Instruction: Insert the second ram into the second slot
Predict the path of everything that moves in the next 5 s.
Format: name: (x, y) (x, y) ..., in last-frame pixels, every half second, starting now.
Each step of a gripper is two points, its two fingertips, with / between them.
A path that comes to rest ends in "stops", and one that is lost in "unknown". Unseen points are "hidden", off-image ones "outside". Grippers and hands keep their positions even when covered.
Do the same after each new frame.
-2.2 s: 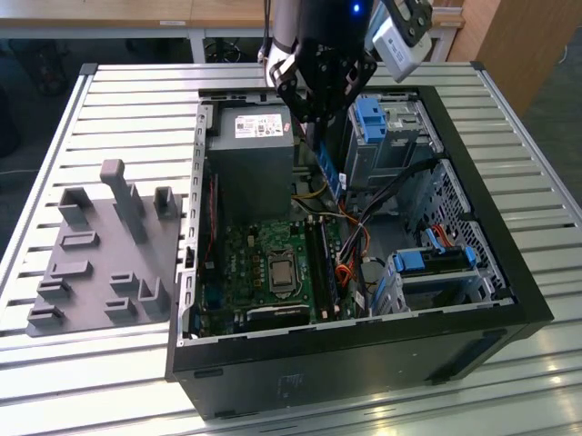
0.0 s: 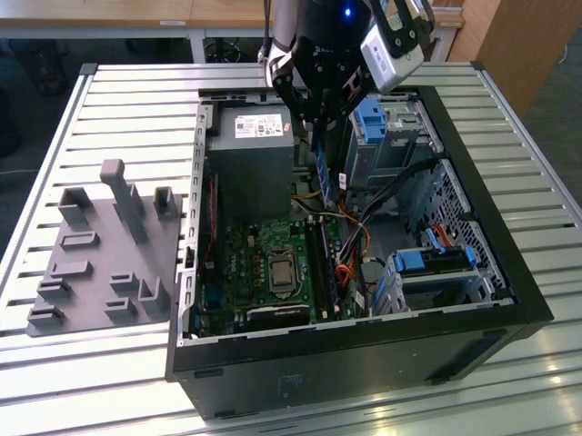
blue RAM stick: (319, 154) (319, 155) (319, 156) (318, 157) (318, 159) (318, 161) (318, 163) (318, 165) stops
black robot gripper: (315, 151)/(322, 150) (315, 152)/(322, 151) (315, 152)/(322, 152) (315, 153)/(322, 152) (314, 156)/(322, 156) (314, 158)/(321, 158) (314, 160)/(321, 160) stops

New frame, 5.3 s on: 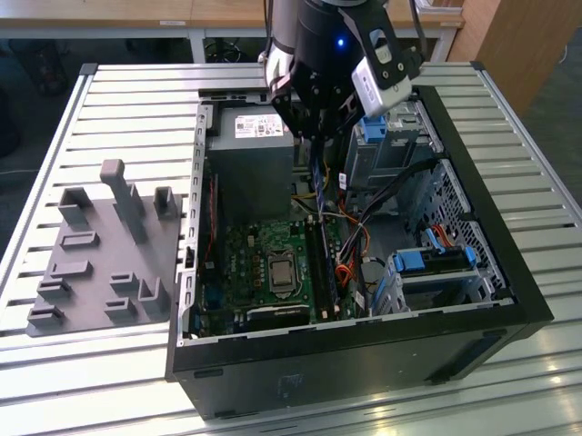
blue RAM stick: (317, 169) (317, 171) (316, 173) (316, 175) (316, 176) (316, 177) (316, 178) stops
black robot gripper: (313, 165)/(320, 165) (313, 167)/(320, 167) (312, 169)/(320, 169) (312, 171)/(319, 171) (312, 172)/(319, 172) (312, 173)/(319, 173) (312, 174)/(319, 174) stops

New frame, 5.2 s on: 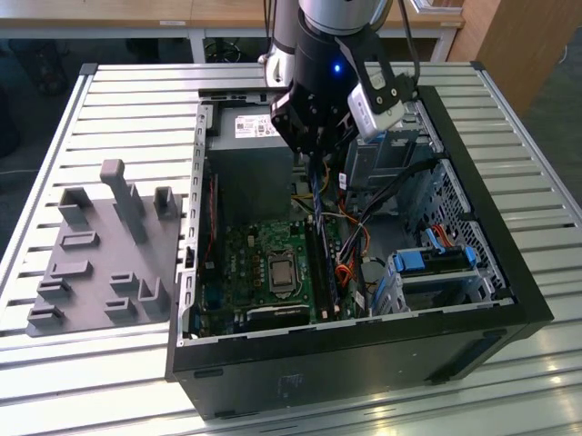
blue RAM stick: (316, 183) (316, 184) (315, 185) (315, 186) (315, 187) (315, 188) (315, 190) (315, 191) stops
black robot gripper: (311, 179)/(318, 179) (311, 180)/(318, 180) (311, 181)/(318, 181) (311, 182)/(318, 182) (311, 183)/(318, 183) (310, 185)/(318, 185) (310, 186)/(317, 186) (310, 188)/(317, 188) stops

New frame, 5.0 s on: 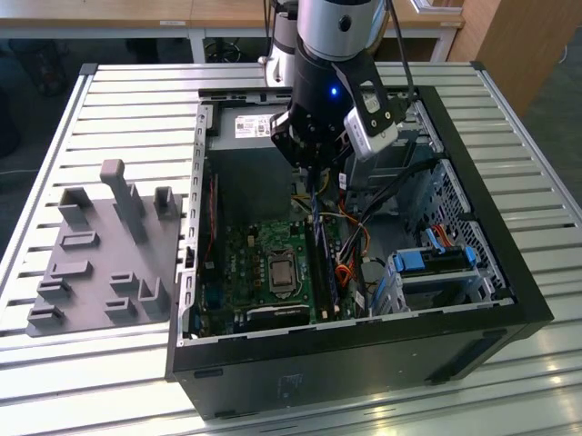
blue RAM stick: (314, 195) (314, 197) (314, 199) (314, 202) (314, 204) (314, 205) (314, 207) stops
black robot gripper: (310, 192)/(317, 192) (310, 193)/(317, 193) (309, 195)/(316, 195) (309, 197)/(316, 197) (309, 199)/(316, 199) (310, 201)/(316, 201) (310, 203)/(316, 203) stops

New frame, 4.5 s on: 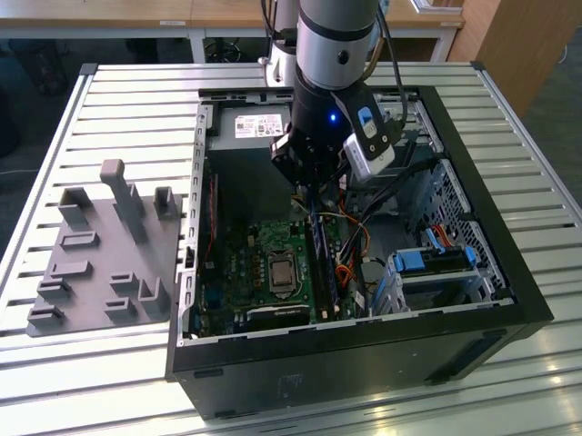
blue RAM stick: (314, 211) (314, 211) (313, 213) (313, 216) (312, 220) (312, 222) stops
black robot gripper: (310, 206)/(316, 206) (310, 207)/(316, 207) (310, 209)/(316, 209) (309, 212)/(316, 212) (309, 216)/(315, 216) (308, 218)/(315, 218) stops

